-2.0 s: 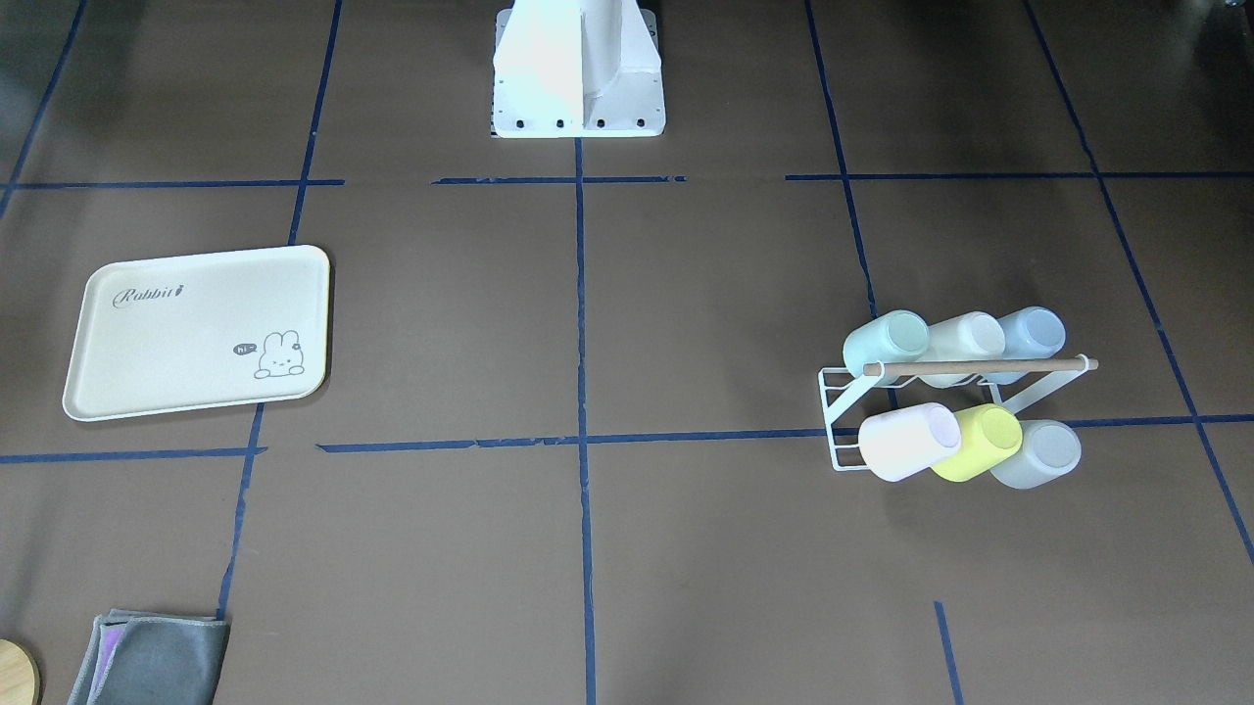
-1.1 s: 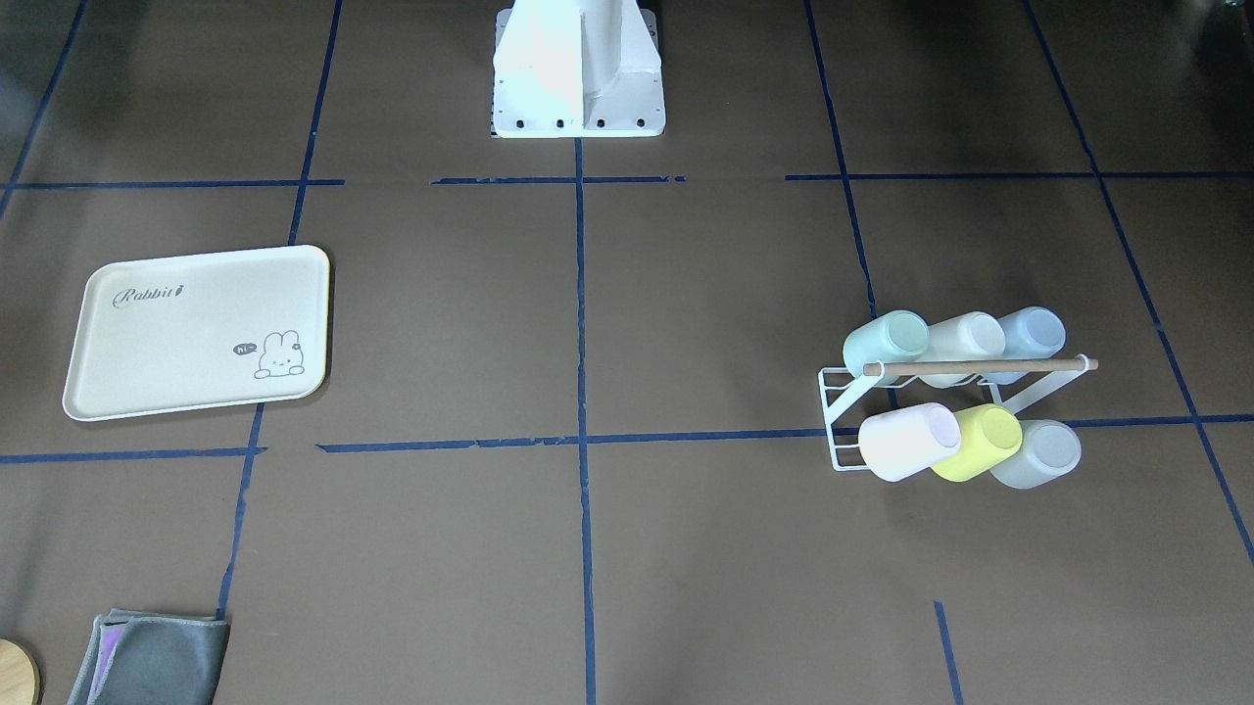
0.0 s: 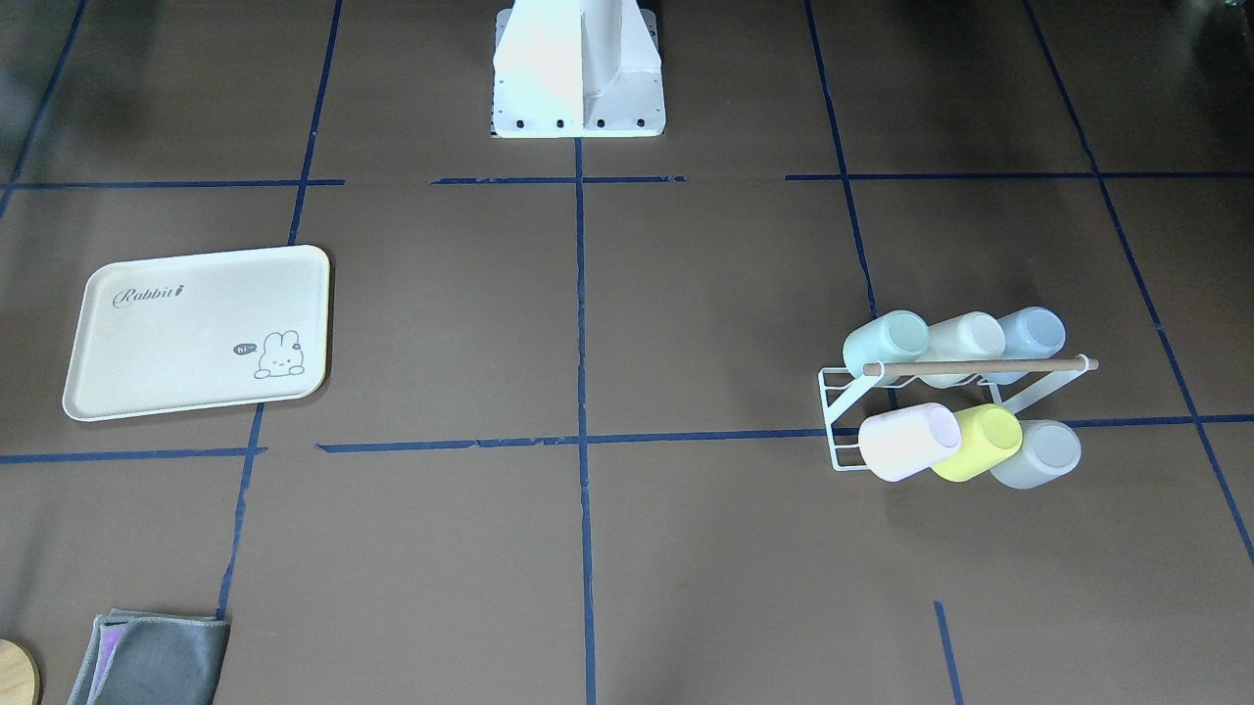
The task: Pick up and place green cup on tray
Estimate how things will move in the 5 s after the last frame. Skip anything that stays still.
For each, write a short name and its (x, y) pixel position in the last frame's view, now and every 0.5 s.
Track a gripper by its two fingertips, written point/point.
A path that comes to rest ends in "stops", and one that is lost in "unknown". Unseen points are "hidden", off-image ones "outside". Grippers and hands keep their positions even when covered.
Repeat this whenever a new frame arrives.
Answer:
robot's right gripper: outside outside (21, 316)/outside (84, 320)/(15, 320) (100, 333)/(33, 336) (109, 334)/(46, 338) (101, 337)/(63, 339) (93, 338)/(70, 339) (80, 339)/(74, 339) (73, 327)/(69, 327) (45, 300)/(41, 301)

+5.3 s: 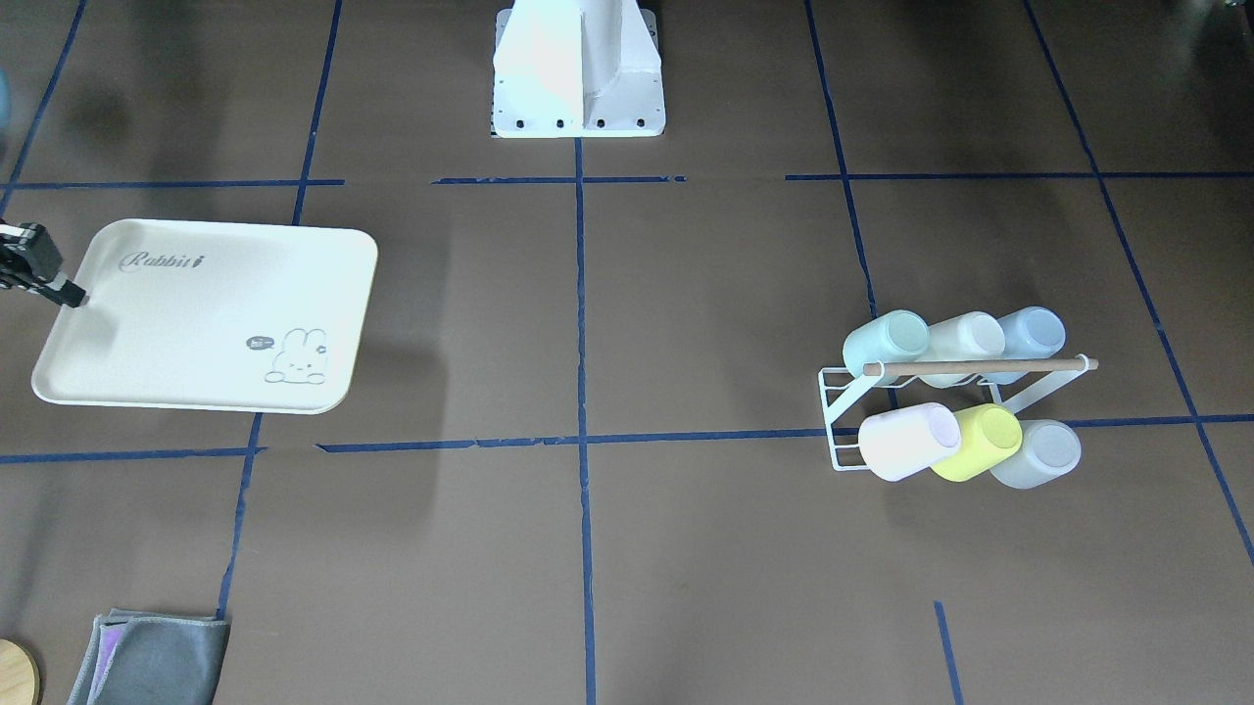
white rabbit tray: (208, 315) (342, 317) (477, 318) (584, 321) stops
robot's left gripper: outside outside outside outside outside outside outside/(1233, 204) (1243, 197)/(1134, 168) (1147, 215)/(1053, 185) (1023, 208)/(969, 183) (938, 232)/(937, 199)
robot's right gripper: (82, 302)/(78, 303) (262, 313)/(259, 314) (438, 303)/(434, 303) (470, 305)/(466, 306) (476, 306)/(457, 309) (463, 312)/(405, 318) (385, 303)/(310, 304) (278, 300)/(193, 305) (156, 311)/(64, 318) (71, 304)/outside (55, 290)/outside

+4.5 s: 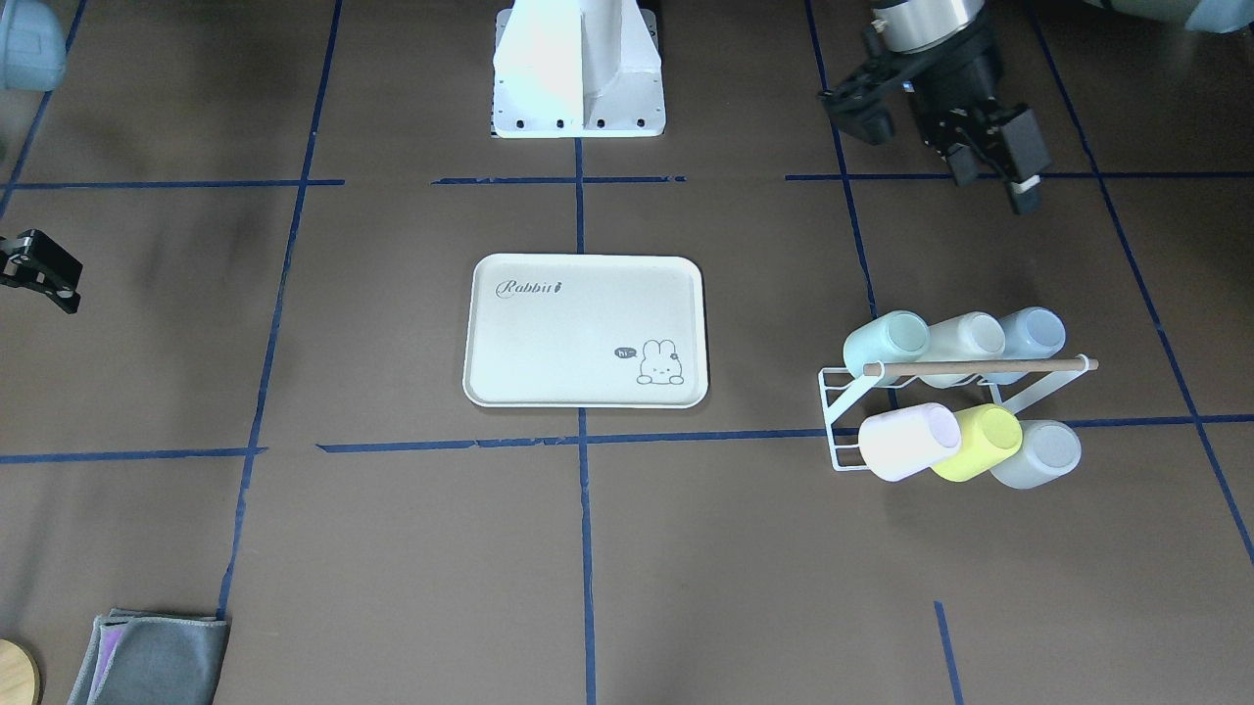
robot's left gripper: (1027, 208)/(971, 183) (942, 229)/(939, 197) (896, 265)/(925, 223) (883, 293)/(920, 248) (865, 323)/(908, 276) (849, 346)/(894, 301) (856, 364)/(903, 317) (871, 385)/(917, 337) (877, 388)/(922, 340) (881, 385)/(920, 345) (889, 384)/(922, 350)
robot's right gripper: (72, 305)/outside (55, 290)/outside (50, 290)/outside (49, 289)/outside (43, 288)/outside (35, 288)/outside stops

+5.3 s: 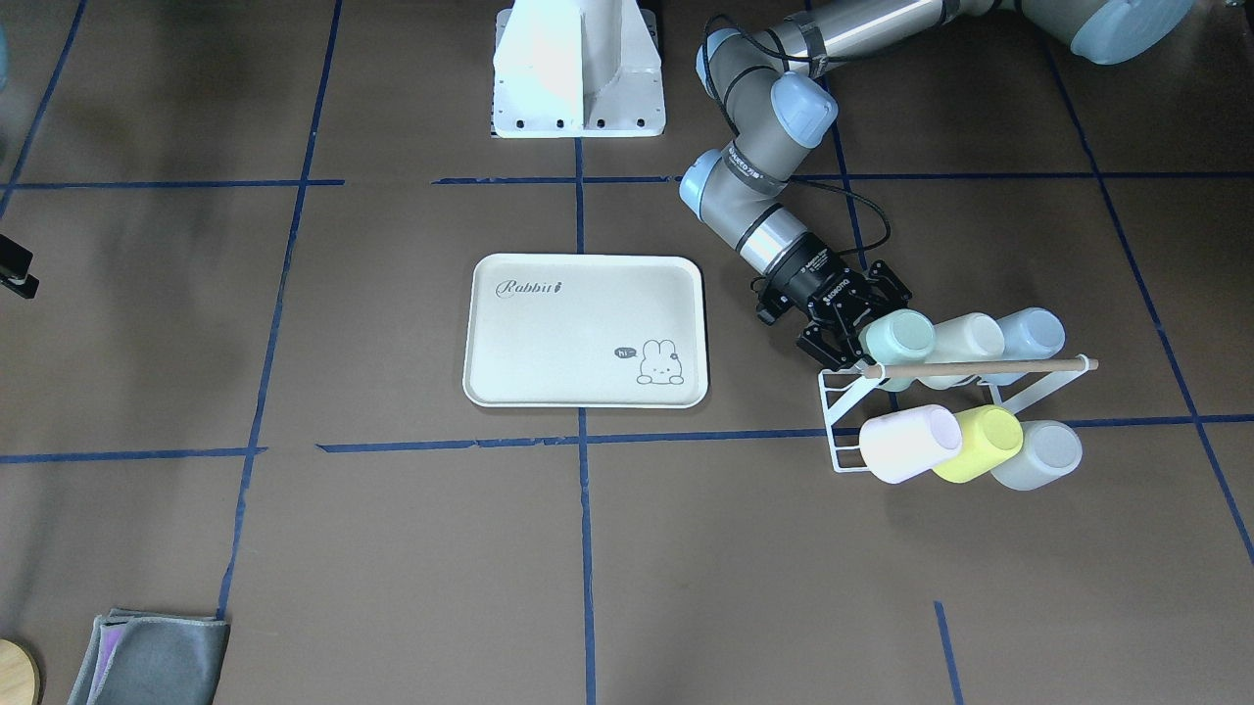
pale green cup: (897, 343) (904, 333) (908, 324) (911, 316) (923, 307) (946, 272) (934, 244) (905, 223) (852, 214) (790, 209) (746, 222)
robot's left gripper: (891, 381)/(924, 347) (901, 371)/(935, 337) (898, 367)/(932, 333) (903, 351)/(938, 317) (913, 344)/(948, 309) (941, 319)/(977, 285) (949, 253)/(978, 231) (910, 249)/(914, 232) (869, 242)/(851, 226) (806, 231)/(772, 220) (758, 231)/(713, 217)

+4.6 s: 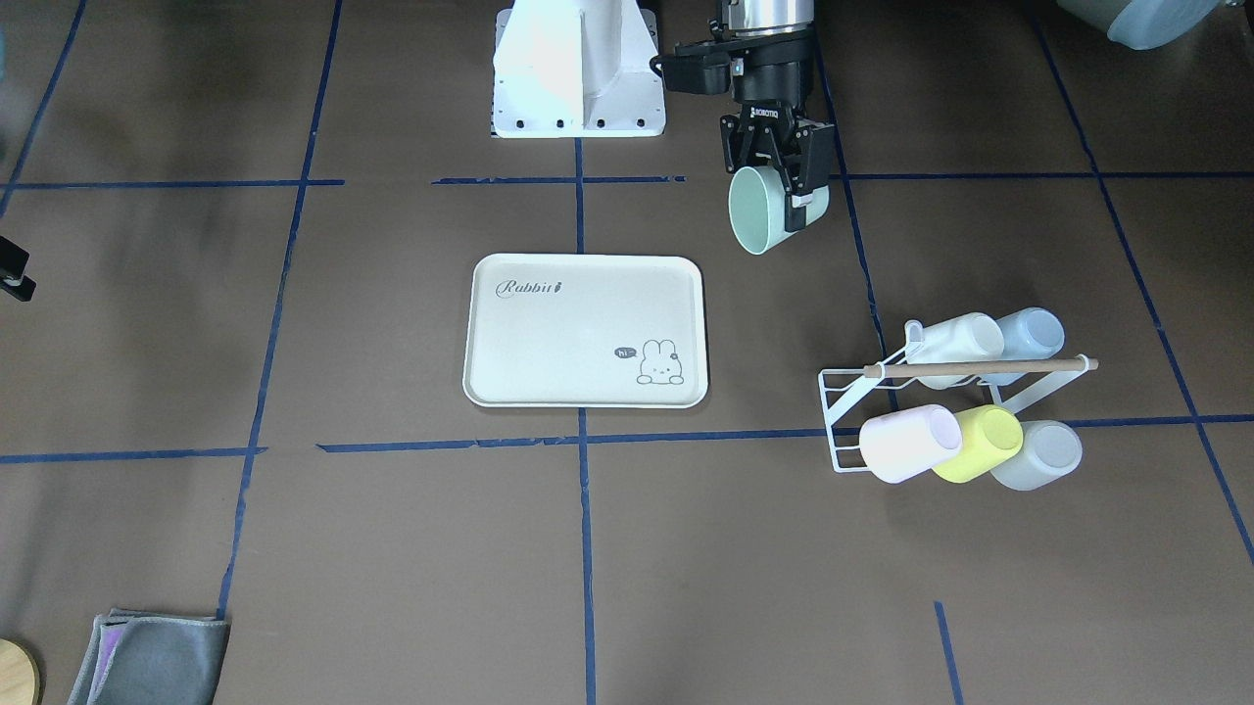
pale green cup: (776, 208) (737, 226) (698, 244) (659, 263) (639, 284) (620, 306) (601, 328) (597, 334) stops
robot's left gripper: (794, 231)/(758, 220) (745, 234)/(698, 218) (686, 262)/(637, 237) (668, 298)/(623, 268) (635, 329)/(594, 300) (630, 355)/(590, 327) (608, 362)/(570, 333) stops

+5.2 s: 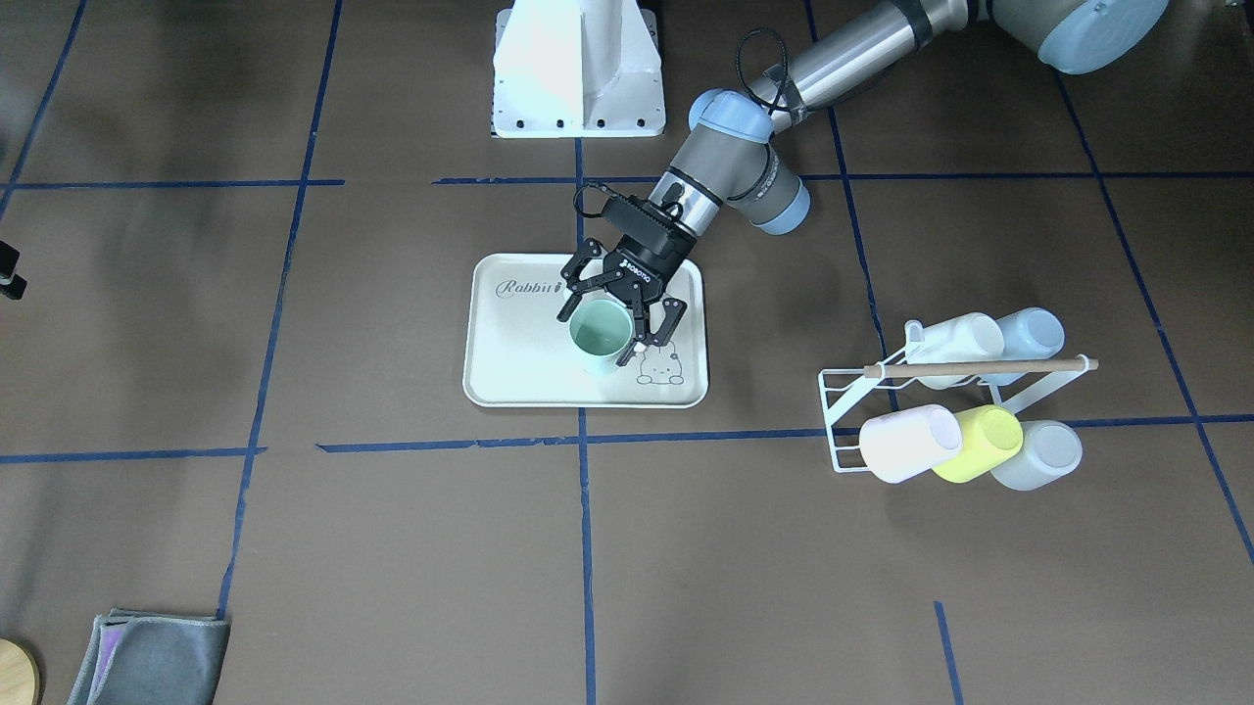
robot's left gripper: (614, 365)/(560, 324) (607, 361)/(553, 320) (589, 340)/(532, 297) (619, 332)/(555, 285) (770, 333)/(690, 281) (1081, 324)/(983, 284) outside/(1211, 276) outside/(1249, 255) outside stops
robot's right gripper: (20, 292)/outside (20, 292)/outside (20, 292)/outside (20, 291)/outside (20, 292)/outside (10, 294)/outside outside outside outside outside outside

